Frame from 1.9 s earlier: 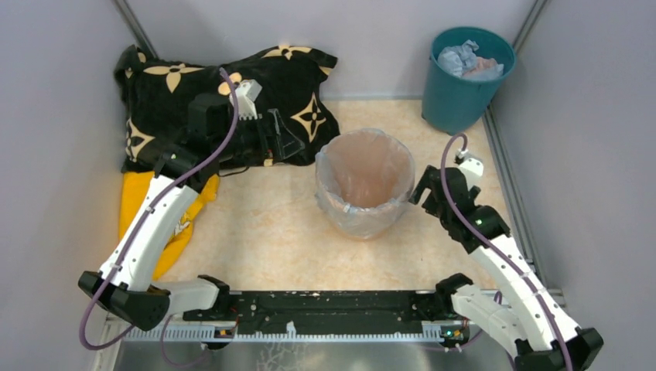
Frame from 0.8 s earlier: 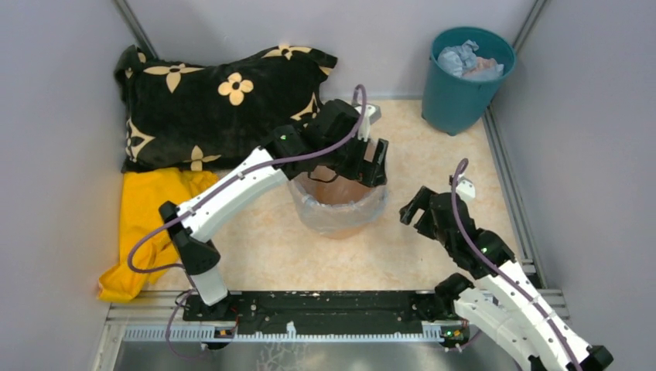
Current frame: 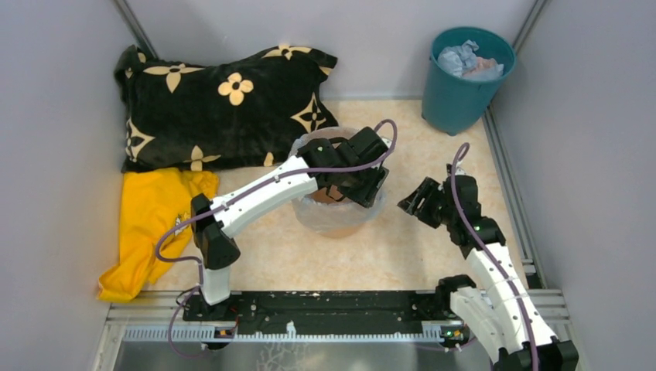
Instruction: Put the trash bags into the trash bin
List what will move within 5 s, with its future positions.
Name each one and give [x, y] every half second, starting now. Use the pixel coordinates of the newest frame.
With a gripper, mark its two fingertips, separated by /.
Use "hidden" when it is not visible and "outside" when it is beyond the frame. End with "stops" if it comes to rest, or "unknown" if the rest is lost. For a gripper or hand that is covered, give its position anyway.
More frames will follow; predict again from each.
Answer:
orange trash bin: [338, 183] [323, 185] [320, 187] [319, 189] stops
translucent trash bag: [338, 179] [322, 180] [319, 182] stops
robot's left gripper: [358, 197]/[371, 204] [329, 213]/[341, 219] [333, 217]/[342, 223] [335, 218]/[343, 224] [336, 220]/[343, 226] [334, 220]/[342, 226] [336, 218]/[344, 223] [344, 208]/[352, 213] [346, 202]/[353, 205] stops
robot's right gripper: [400, 203]/[413, 210] [385, 202]/[393, 206] [370, 200]/[377, 202] [365, 189]/[372, 191] [365, 191]/[365, 191] [365, 203]/[366, 204] [366, 202]/[373, 203] [365, 221]/[372, 223] [362, 210]/[369, 213] [358, 201]/[364, 204] [357, 203]/[361, 205]

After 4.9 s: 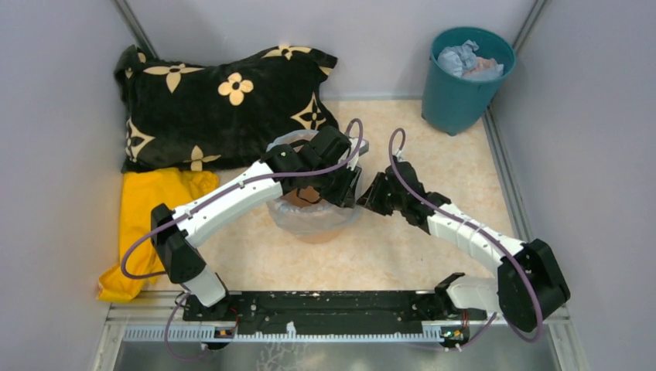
orange trash bin: [315, 187] [314, 186] [314, 184] [313, 185] [312, 186] [314, 189] [317, 192] [319, 194] [333, 195] [342, 196] [341, 200]
translucent trash bag: [315, 181] [314, 179] [315, 177] [313, 179] [312, 180] [314, 183] [318, 185] [321, 188] [334, 189] [342, 191] [341, 196]
robot's left gripper: [347, 201]/[353, 204] [346, 200]/[352, 203] [347, 197]/[352, 199] [338, 192]/[359, 201] [322, 166]/[347, 179] [255, 156]/[286, 161] [256, 178]/[283, 182] [277, 183]/[292, 186] [298, 186]/[314, 189] [300, 182]/[318, 186] [300, 193]/[317, 197]
robot's right gripper: [357, 202]/[362, 204] [359, 207]/[359, 207] [362, 217]/[362, 217] [368, 202]/[382, 207] [370, 164]/[390, 166] [345, 168]/[363, 165] [347, 183]/[364, 179] [357, 175]/[358, 175] [372, 179]/[393, 175] [364, 183]/[390, 179] [365, 207]/[389, 203]

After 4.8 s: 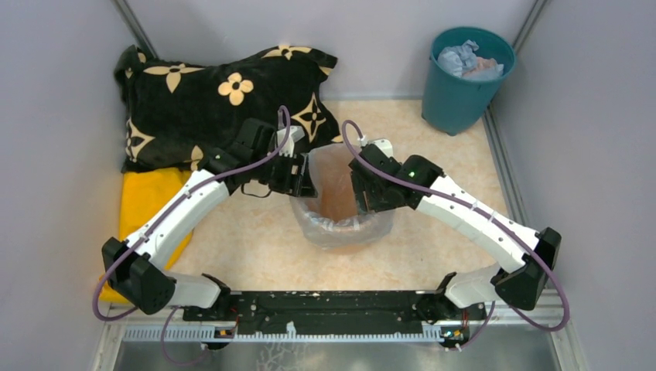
translucent trash bag: [342, 195] [337, 200] [337, 202] [339, 202] [339, 204] [339, 205] [341, 208] [343, 210] [344, 208] [345, 199] [346, 182]
robot's left gripper: [300, 191]/[317, 195] [296, 196]/[315, 200] [298, 189]/[318, 195] [287, 199]/[308, 205] [263, 189]/[288, 194] [256, 195]/[284, 193] [270, 199]/[294, 196] [281, 220]/[299, 218] [284, 232]/[301, 230] [281, 229]/[301, 227] [285, 214]/[306, 211]
robot's right gripper: [364, 207]/[389, 202] [377, 201]/[379, 200] [366, 194]/[391, 190] [367, 172]/[394, 167] [326, 214]/[348, 201] [333, 243]/[353, 232] [337, 251]/[356, 240] [342, 251]/[361, 242] [343, 245]/[362, 236] [343, 236]/[362, 229] [334, 209]/[353, 204]

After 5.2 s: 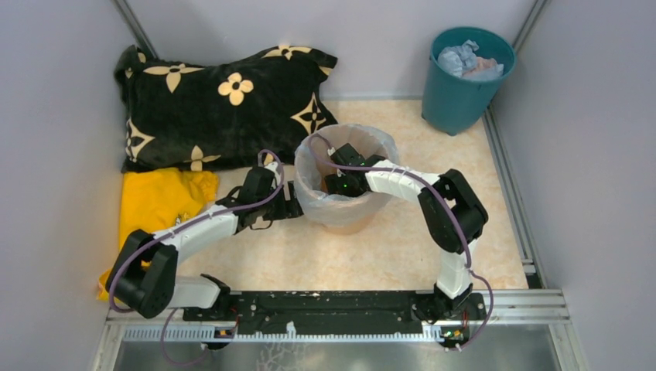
robot's left gripper: [285, 213]/[306, 210] [282, 214]/[303, 211] [283, 210]/[305, 206] [276, 219]/[298, 215] [271, 217]/[294, 213] [270, 193]/[293, 189] [279, 154]/[303, 153] [286, 169]/[309, 169] [286, 159]/[309, 160] [290, 165]/[312, 167] [301, 173]/[319, 175]
robot's right gripper: [335, 210]/[354, 205] [334, 209]/[354, 203] [333, 200]/[357, 192] [334, 197]/[359, 189] [337, 199]/[361, 191] [334, 178]/[359, 171] [372, 162]/[399, 160] [381, 180]/[405, 180] [381, 173]/[407, 174] [379, 172]/[401, 171] [387, 172]/[393, 172]

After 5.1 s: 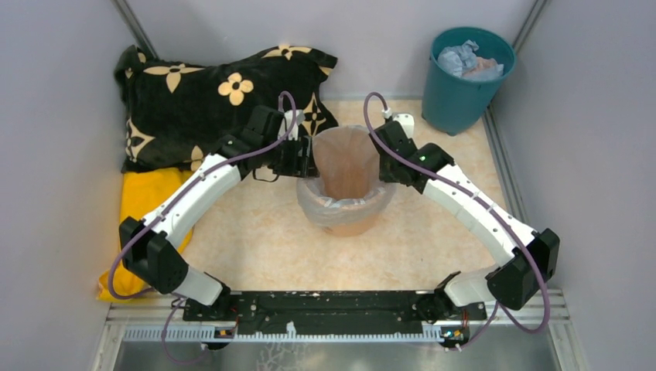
robot's left gripper: [300, 172]/[319, 174] [301, 165]/[321, 167] [292, 167]/[318, 170] [271, 148]/[299, 151] [219, 145]/[251, 142] [200, 161]/[226, 151] [204, 182]/[227, 171] [218, 185]/[241, 178] [226, 180]/[248, 177] [224, 174]/[247, 174] [230, 176]/[253, 180]
robot's right gripper: [388, 172]/[392, 172] [381, 168]/[385, 168] [370, 169]/[398, 169] [385, 147]/[420, 149] [437, 151]/[473, 160] [443, 166]/[475, 178] [441, 183]/[471, 193] [438, 189]/[466, 199] [437, 182]/[466, 190] [424, 182]/[454, 182] [427, 178]/[456, 180]

